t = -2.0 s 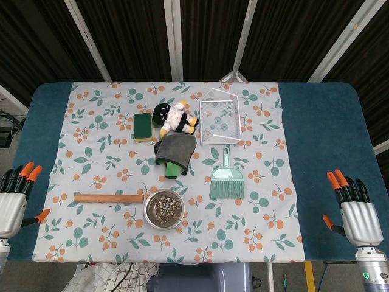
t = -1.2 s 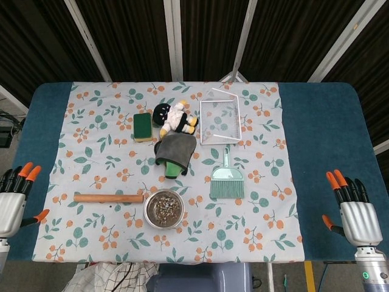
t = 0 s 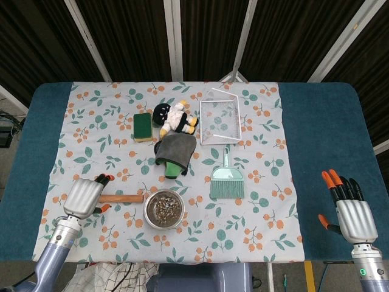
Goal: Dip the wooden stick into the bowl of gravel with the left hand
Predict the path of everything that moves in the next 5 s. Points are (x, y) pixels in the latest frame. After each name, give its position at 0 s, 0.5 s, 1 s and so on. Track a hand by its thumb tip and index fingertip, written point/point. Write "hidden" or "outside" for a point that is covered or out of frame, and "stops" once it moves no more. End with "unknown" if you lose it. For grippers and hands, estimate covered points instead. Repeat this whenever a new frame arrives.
wooden stick: (109, 198) (109, 198) (109, 198) (109, 198) (109, 198) (109, 198) (109, 201) (111, 198) (112, 185) (141, 182) (161, 193)
left robot hand: (109, 206)/(113, 178) (123, 204)/(127, 183) (127, 204)/(131, 187) (130, 204)/(133, 189) (131, 203)/(134, 190) (134, 204)/(137, 192) (136, 203)/(137, 193) (137, 197)/(137, 186) (136, 182)/(136, 170) (161, 181)/(163, 172) (173, 192)/(174, 178)

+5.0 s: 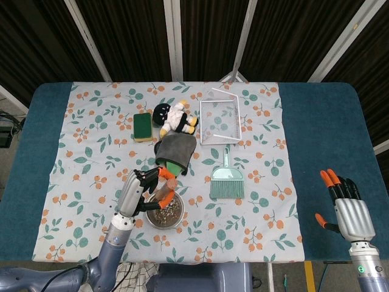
wooden stick: (161, 193) (168, 197) (168, 200) (165, 201) (163, 204) (165, 204) (170, 200) (162, 204) (162, 204) (153, 193) (118, 174)
left robot hand: (173, 192)/(174, 178) (175, 197)/(176, 185) (173, 202)/(175, 188) (170, 204)/(171, 190) (167, 206)/(168, 194) (169, 206)/(171, 193) (175, 203)/(177, 189) (165, 207)/(167, 195) (166, 206)/(167, 193) (162, 196)/(164, 183) (132, 183)/(135, 170)

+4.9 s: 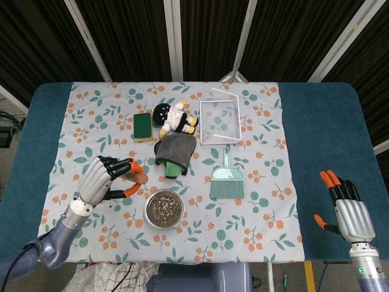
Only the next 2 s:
wooden stick: (126, 175) (83, 168) (79, 179) (91, 186) (101, 169)
left robot hand: (139, 184)/(142, 171) (105, 176)/(108, 164) (100, 187)/(104, 176) (113, 190)/(117, 180) (113, 193)/(117, 172)

